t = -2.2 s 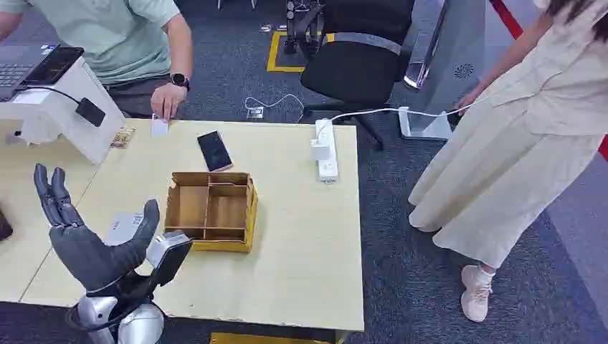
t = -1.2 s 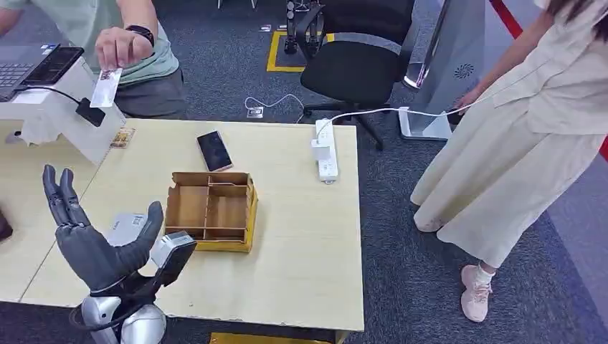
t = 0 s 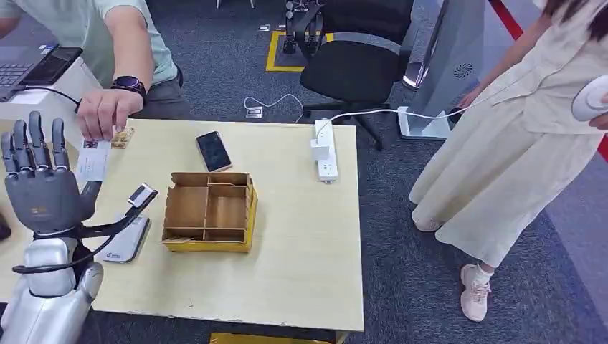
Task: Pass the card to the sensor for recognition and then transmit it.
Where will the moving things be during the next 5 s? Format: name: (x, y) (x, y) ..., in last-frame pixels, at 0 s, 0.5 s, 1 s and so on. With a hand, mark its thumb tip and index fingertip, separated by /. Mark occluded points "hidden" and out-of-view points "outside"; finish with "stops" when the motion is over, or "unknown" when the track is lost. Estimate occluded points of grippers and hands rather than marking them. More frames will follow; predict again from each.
white ID card: (93, 159) (103, 155) (112, 156) (122, 158) (125, 161) (125, 164) (124, 165) (123, 167) (122, 168) (103, 167) (78, 164)
robot hand: (96, 179)/(58, 119) (135, 174)/(113, 125) (138, 176)/(115, 128) (142, 178)/(117, 131) (137, 181)/(112, 131) (127, 184)/(103, 130) (126, 180)/(109, 140) (129, 175)/(118, 152) (131, 170)/(127, 163) (105, 175)/(100, 164) (77, 176)/(72, 164)
seated person's hand: (91, 133)/(86, 139) (97, 127)/(89, 132) (106, 129)/(100, 134) (116, 131)/(111, 136) (120, 135)/(116, 141) (120, 140)/(118, 149) (126, 140)/(125, 149) (133, 138)/(133, 147) (141, 136)/(142, 145) stops
standing person's hand, image right: (602, 98)/(590, 123) (606, 93)/(593, 117) (606, 91)/(591, 115) (605, 88)/(589, 112) (605, 87)/(589, 111) (605, 87)/(590, 110) outside outside outside outside outside

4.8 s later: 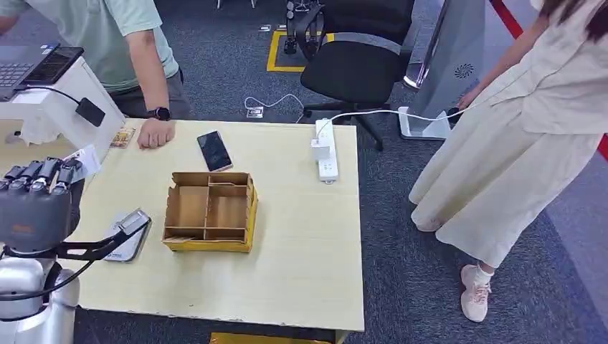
white ID card: (80, 164) (76, 163) (100, 162) (121, 165) (120, 170) (107, 180) (98, 202) (103, 216) (108, 217) (124, 207) (143, 196)
robot hand: (79, 177)/(74, 164) (75, 176)/(69, 163) (101, 166)/(94, 159) (120, 168)/(111, 161) (115, 174)/(105, 166) (98, 186)/(88, 178) (89, 207)/(78, 201) (95, 219)/(84, 214) (101, 220)/(89, 214) (118, 210)/(107, 204) (137, 198)/(127, 191)
standing person's hand, image right: outside outside outside outside outside outside outside outside (607, 100)/(599, 116) (579, 97)/(556, 123) (570, 105)/(548, 131)

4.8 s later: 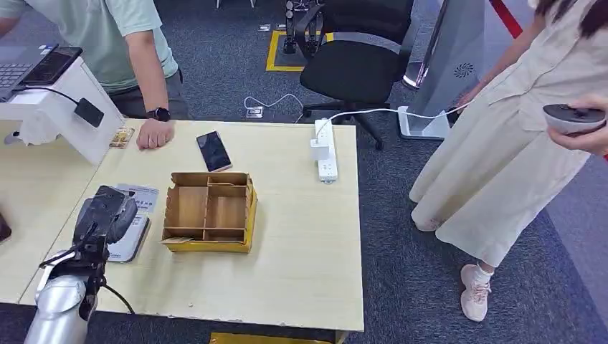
white ID card: (136, 199) (154, 192) (119, 202) (93, 212) (103, 219) (112, 220) (120, 224) (128, 228) (136, 227) (140, 220) (133, 217)
robot hand: (130, 201)/(120, 194) (147, 195)/(138, 187) (113, 205)/(103, 198) (89, 215)/(77, 209) (99, 222)/(86, 216) (107, 223)/(95, 217) (116, 227)/(104, 220) (125, 231)/(113, 223) (133, 230)/(121, 221) (136, 222)/(125, 214) (131, 220)/(119, 211)
standing person's hand, image right: (570, 105)/(548, 131) outside outside outside outside (581, 164)/(571, 189) (569, 158)/(559, 183) (553, 151)/(543, 176) (546, 144)/(536, 169) (560, 146)/(549, 172) (580, 160)/(572, 188)

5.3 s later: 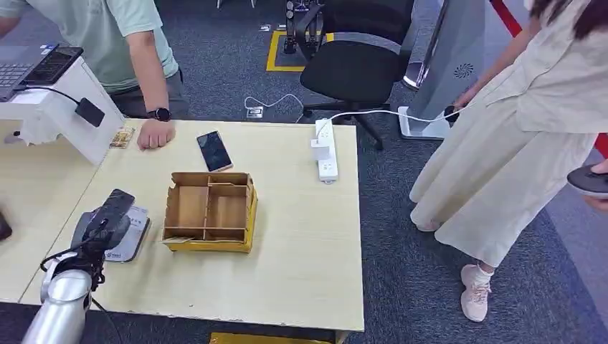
white ID card: (128, 217) (128, 221) (127, 225) (128, 223) (128, 218) (130, 214) (128, 199) (128, 178) (137, 153) (146, 130) (156, 122)
robot hand: (125, 219)/(113, 211) (123, 222)/(111, 214) (121, 226)/(109, 217) (119, 223)/(108, 216) (119, 217)/(108, 211) (120, 213)/(111, 208) (120, 199)/(109, 192) (122, 181)/(110, 173) (136, 156)/(124, 149) (148, 135)/(137, 127) (155, 130)/(143, 118)
seated person's hand: (142, 138)/(143, 148) (142, 138)/(143, 148) (142, 138)/(143, 148) (142, 138)/(143, 148) (142, 138)/(143, 148) (142, 138)/(143, 148) (141, 138)/(143, 148) (141, 136)/(143, 146) (144, 128)/(143, 135) (149, 119)/(147, 124) (161, 107)/(166, 111)
standing person's hand, image right: (592, 169)/(586, 199) (573, 167)/(569, 195) (555, 165)/(552, 192) (544, 163)/(542, 190) (540, 161)/(537, 189) (541, 159)/(538, 188) outside outside outside (469, 42)/(452, 78) (482, 48)/(461, 99)

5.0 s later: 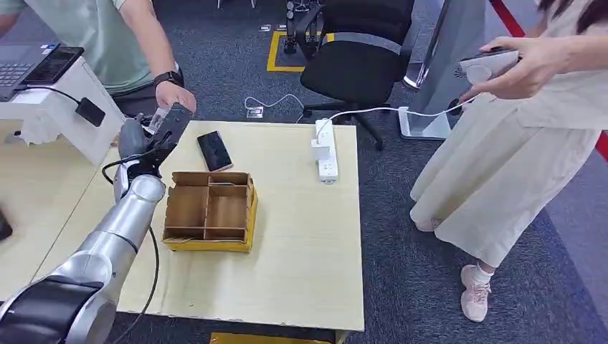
white ID card: (156, 122) (150, 122) (145, 127) (143, 129) stops
robot hand: (155, 130)/(143, 118) (159, 131)/(127, 106) (149, 137)/(109, 112) (125, 164)/(84, 131) (99, 196)/(58, 153) (98, 224)/(59, 174) (131, 242)/(98, 190) (160, 247)/(134, 194) (181, 243)/(162, 189) (183, 235)/(169, 182) (182, 233)/(170, 178)
seated person's hand: (161, 107)/(166, 111) (151, 115)/(156, 123) (148, 124)/(153, 132) (147, 126)/(153, 133) stops
standing person's hand, image right: (482, 48)/(461, 99) (522, 52)/(508, 94) outside outside outside outside outside outside (590, 95)/(568, 112) (594, 94)/(577, 109) (606, 94)/(597, 105)

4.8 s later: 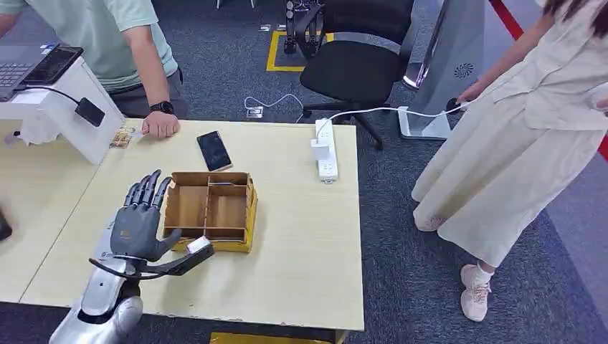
yellow patterned card: (177, 240) (177, 240) (177, 241) hidden (181, 264) (181, 264) (181, 264) (181, 264) hidden hidden hidden
robot hand: (179, 231)/(170, 178) (187, 236)/(169, 180) (194, 231)/(170, 172) (189, 235)/(168, 178) (187, 248)/(175, 192) (202, 259)/(197, 204) (220, 262)/(221, 210) (233, 255)/(239, 206) (235, 250)/(242, 202) (237, 245)/(246, 198) (231, 244)/(241, 203)
standing person's hand, image right: (606, 94)/(597, 105) outside outside outside (601, 94)/(583, 108) (585, 79)/(565, 92) (569, 68)/(547, 80) (559, 67)/(538, 80) (559, 71)/(538, 85) (559, 75)/(538, 89) (586, 74)/(566, 88)

